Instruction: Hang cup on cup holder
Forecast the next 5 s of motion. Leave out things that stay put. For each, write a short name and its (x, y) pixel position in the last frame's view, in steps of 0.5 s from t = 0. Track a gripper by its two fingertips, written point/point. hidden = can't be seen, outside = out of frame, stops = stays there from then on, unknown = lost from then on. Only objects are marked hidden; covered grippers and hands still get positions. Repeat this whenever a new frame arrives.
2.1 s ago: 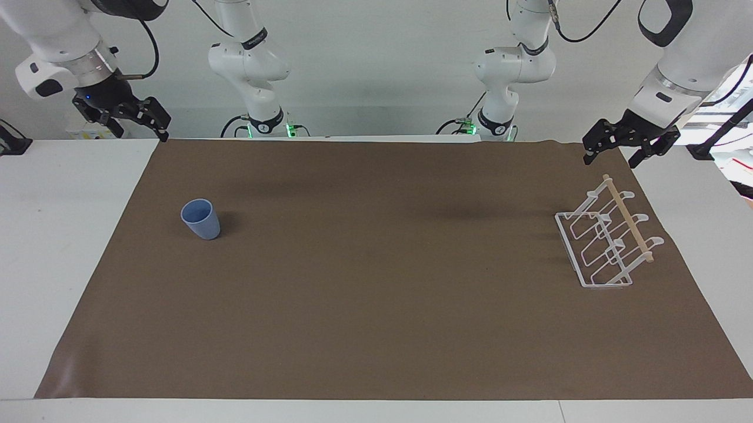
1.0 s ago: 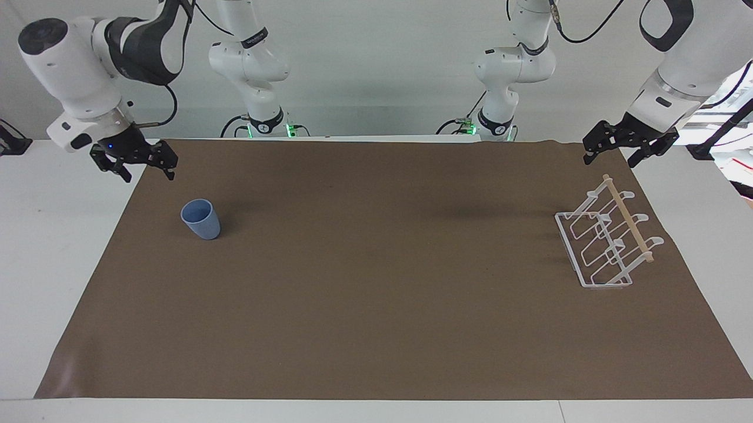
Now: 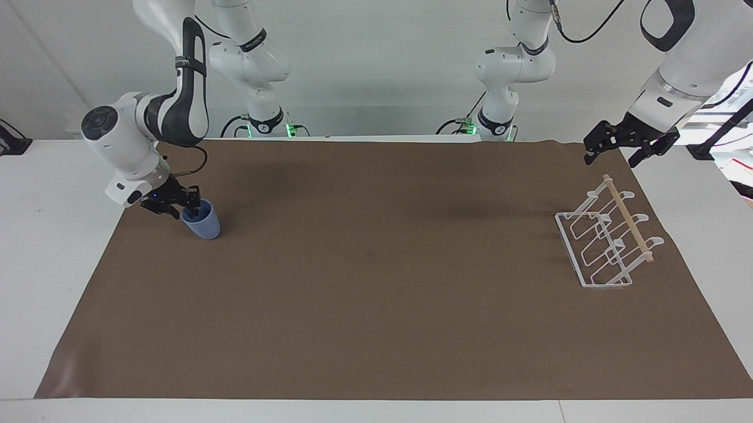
blue plastic cup: (201, 219) (207, 215) (272, 206) (351, 186) (413, 172) (416, 172) (416, 172) (416, 172) (416, 173) (436, 179) (500, 195)
robot's left gripper: (591, 160)/(632, 162) (591, 160)/(632, 162) (590, 160)/(631, 162) (566, 161)/(603, 157) (528, 173)/(546, 153) (494, 175)/(495, 147) (456, 195)/(455, 165) (429, 199)/(431, 169) (422, 196)/(424, 174) (444, 203)/(445, 180) (510, 211)/(511, 188)
robot's right gripper: (178, 216)/(197, 213) (191, 216)/(193, 215) (255, 211)/(256, 210) (340, 186)/(341, 185) (401, 172)/(402, 172) (404, 172)/(405, 171) (404, 172)/(405, 172) (404, 173)/(405, 172) (402, 175)/(403, 174) (399, 176)/(408, 173) (316, 192)/(336, 187)

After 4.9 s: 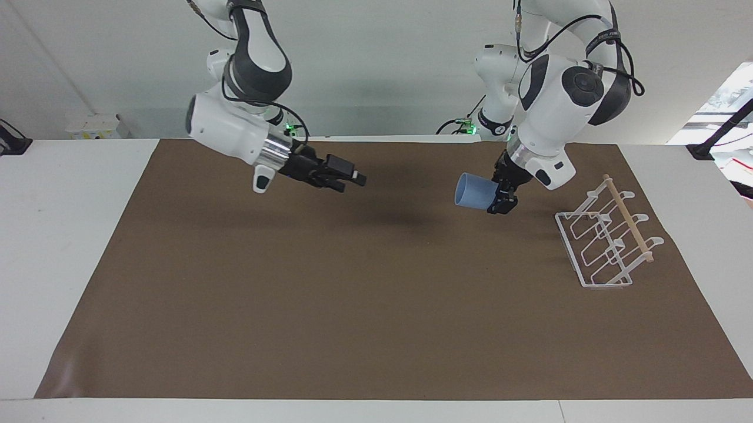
blue plastic cup: (482, 194) (558, 199) (625, 203) (643, 227) (638, 245) (636, 243) (626, 241) (612, 250) (604, 251) stops
robot's left gripper: (492, 211)/(492, 188) (578, 212)/(580, 187) (654, 210)/(654, 182) (665, 238)/(663, 210) (658, 254)/(655, 227) (656, 250)/(653, 224) (643, 249)/(641, 224) (636, 254)/(634, 221) (645, 240)/(636, 208) (644, 212)/(647, 176) (633, 203)/(645, 168)
robot's right gripper: (346, 188)/(366, 182) (233, 199)/(264, 199) (154, 150)/(194, 156) (141, 139)/(182, 144) stops

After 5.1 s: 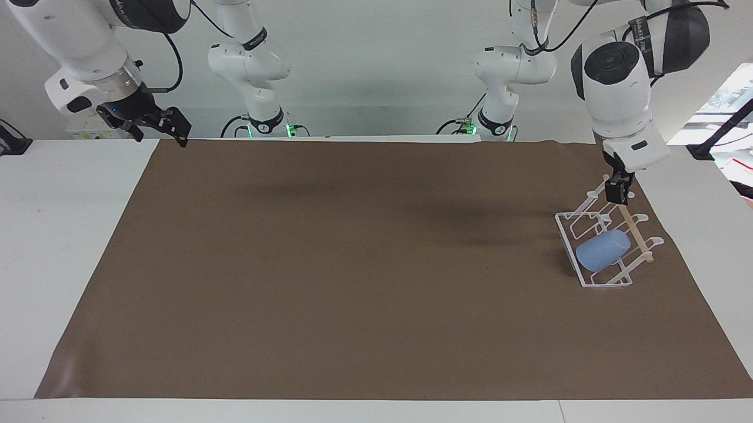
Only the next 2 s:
robot's left gripper: (633, 203)/(645, 168) (633, 203)/(645, 168) (621, 196)/(641, 164) (597, 187)/(626, 161) (573, 169)/(608, 158)

